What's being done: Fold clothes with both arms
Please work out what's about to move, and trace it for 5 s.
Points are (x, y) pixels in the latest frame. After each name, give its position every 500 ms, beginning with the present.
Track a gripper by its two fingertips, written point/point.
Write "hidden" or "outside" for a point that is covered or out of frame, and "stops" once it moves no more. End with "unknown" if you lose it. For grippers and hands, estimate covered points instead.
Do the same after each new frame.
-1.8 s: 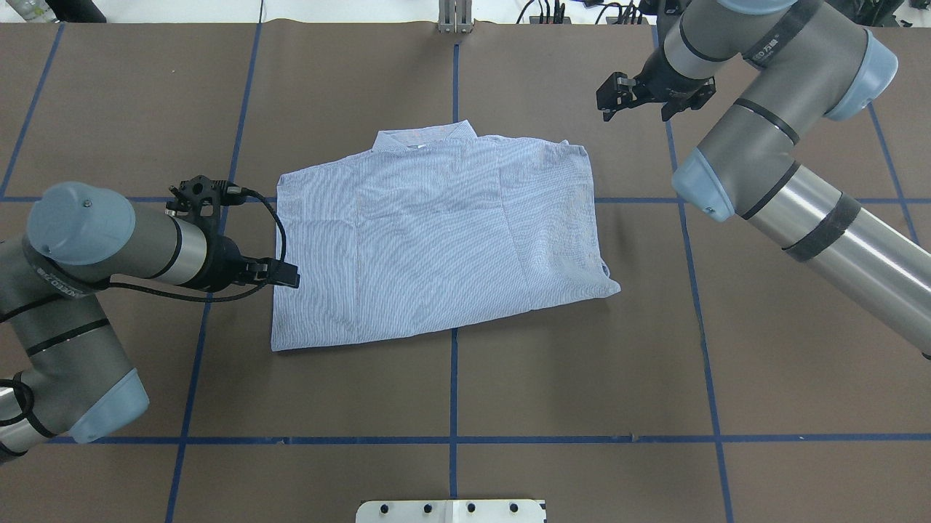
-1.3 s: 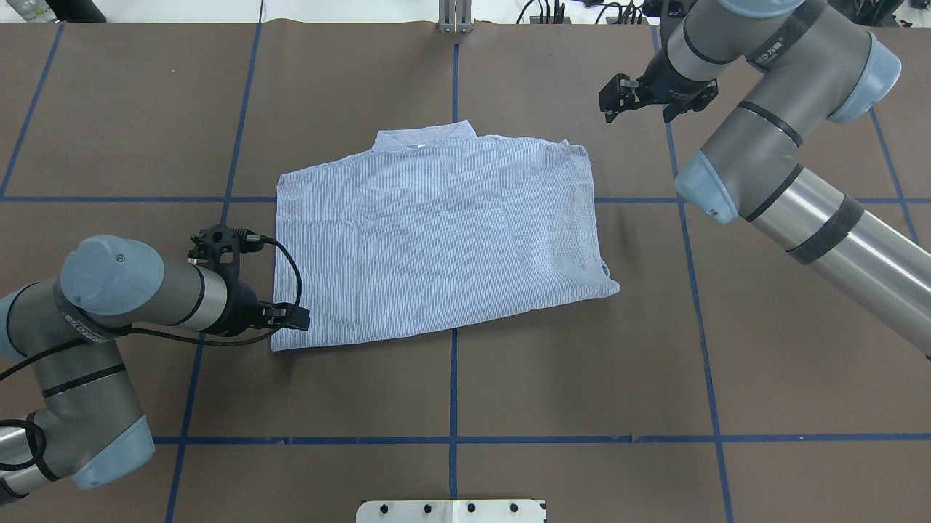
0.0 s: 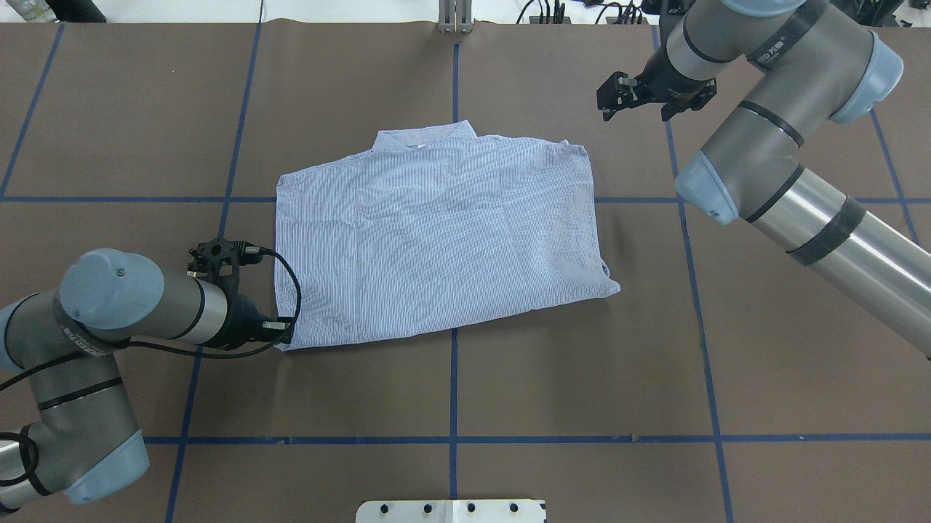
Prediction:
light blue striped shirt: (441, 235) (427, 240) (411, 232) (400, 216) (396, 199) (388, 190) stops
robot's left gripper: (284, 337)/(294, 337) (260, 339)/(260, 339) (225, 267)/(225, 267) (236, 152)/(236, 152) (269, 92)/(269, 92) (240, 67)/(262, 69) (207, 86)/(256, 87) (204, 92)/(253, 93) stops
robot's right gripper: (607, 116)/(661, 116) (606, 116)/(660, 116) (605, 118)/(658, 118) (604, 118)/(657, 118) (601, 119)/(654, 119) (559, 134)/(613, 140) (508, 188)/(558, 206) (494, 229)/(537, 251) (495, 247)/(529, 265) (498, 255)/(528, 270) (511, 263)/(513, 264)

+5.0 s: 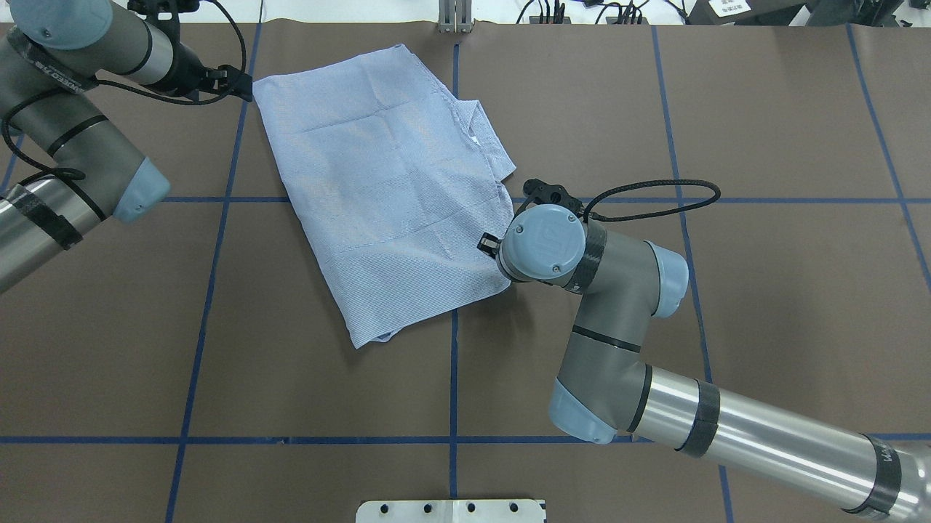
light blue striped shirt: (388, 190) (396, 201) (428, 240) (434, 254) (435, 256) (435, 256) (435, 256) (435, 256) (446, 272) (477, 331) (484, 343)
robot's left gripper: (202, 96)/(251, 97) (221, 111)/(269, 109) (288, 211)/(336, 202) (313, 353)/(363, 344) (328, 416)/(377, 405) (348, 422)/(377, 415) (361, 420)/(385, 414) (366, 415)/(376, 412) (376, 418)/(377, 417) (380, 452)/(380, 451) (376, 429)/(377, 429)
robot's right gripper: (510, 263)/(513, 264) (514, 265)/(515, 265) (531, 314)/(532, 315) (534, 343)/(536, 344) (537, 343)/(538, 344) (536, 344)/(538, 344) (536, 343)/(538, 344) (537, 342)/(539, 343) (552, 361)/(554, 362) (583, 436)/(585, 437) (595, 400)/(597, 400)

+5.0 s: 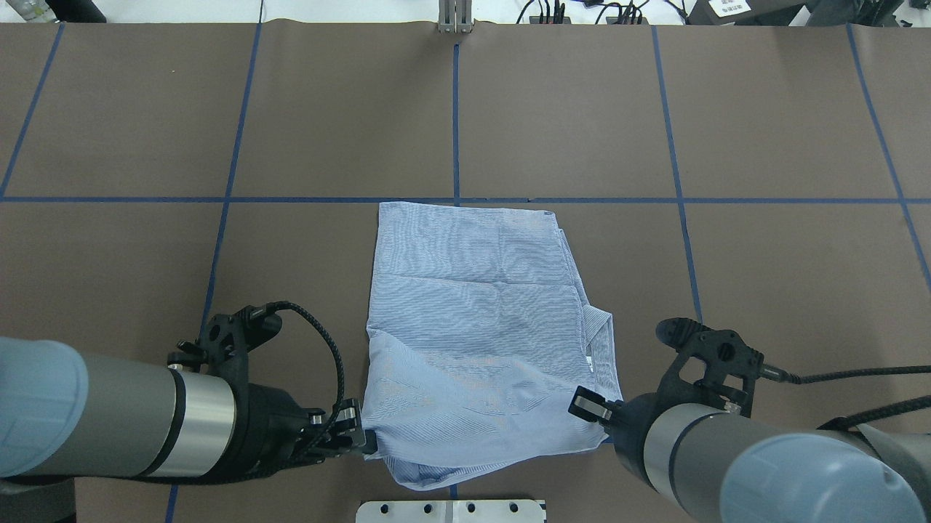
light blue striped shirt: (484, 346) (482, 318) (482, 294) (475, 279) (477, 274) (477, 269) (476, 263) (476, 261) (476, 261) (480, 247) (483, 236)
robot's left gripper: (375, 439)/(375, 439) (390, 320)/(390, 320) (391, 250)/(391, 250) (392, 205)/(392, 205) (405, 191)/(405, 191) (401, 191)/(402, 190) (389, 178)/(404, 177) (303, 153)/(350, 156) (265, 146)/(312, 154) (258, 148)/(305, 156) (254, 150)/(302, 158)
robot's right gripper: (597, 407)/(599, 408) (570, 319)/(572, 320) (558, 267)/(559, 268) (551, 240)/(552, 241) (549, 233)/(550, 233) (561, 221)/(562, 221) (562, 202)/(579, 204) (516, 193)/(572, 203) (470, 256)/(525, 261) (471, 235)/(520, 234) (479, 171)/(528, 170)

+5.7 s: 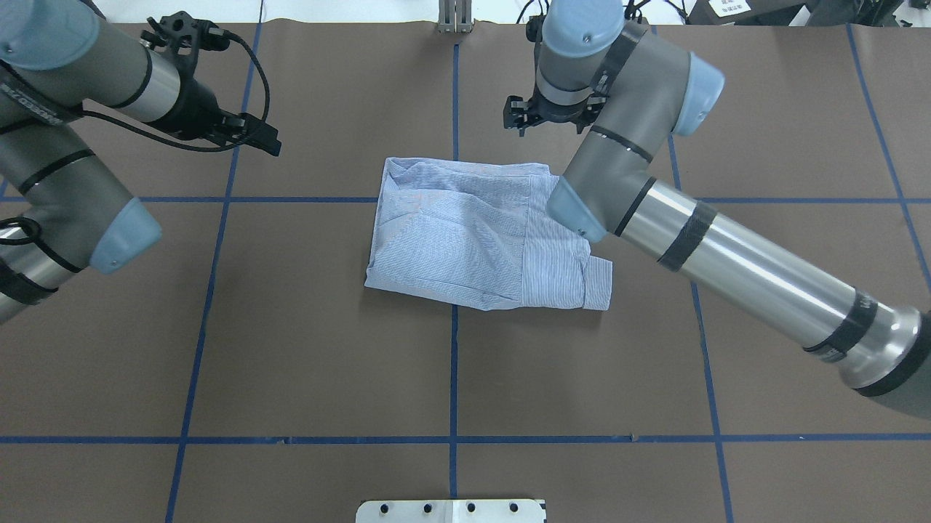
robot's left gripper: (229, 140)/(277, 150) (75, 107)/(128, 134) outside outside outside outside outside outside stops
robot's right gripper: (524, 132)/(577, 129) (682, 137)/(742, 122) (883, 190)/outside outside outside stops

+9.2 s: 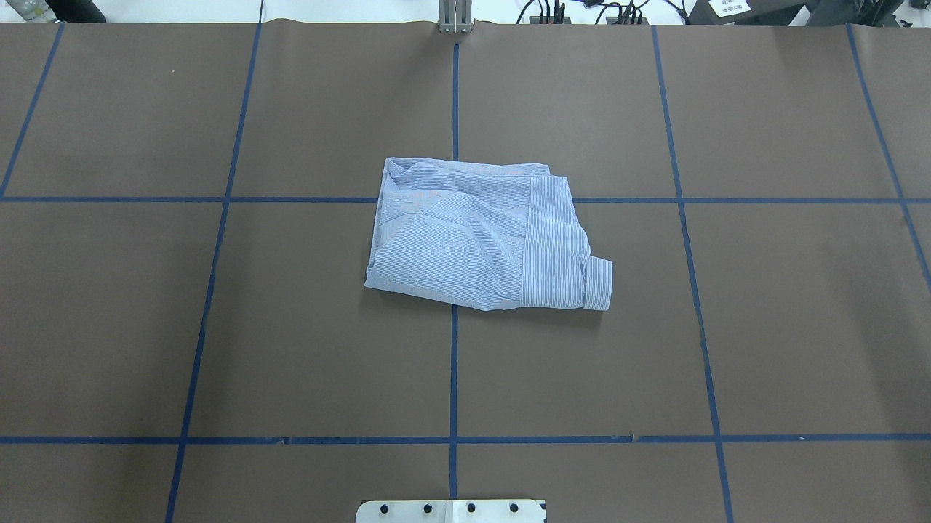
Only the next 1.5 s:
white reacher claw tool: hidden hidden (590, 49) (575, 109)

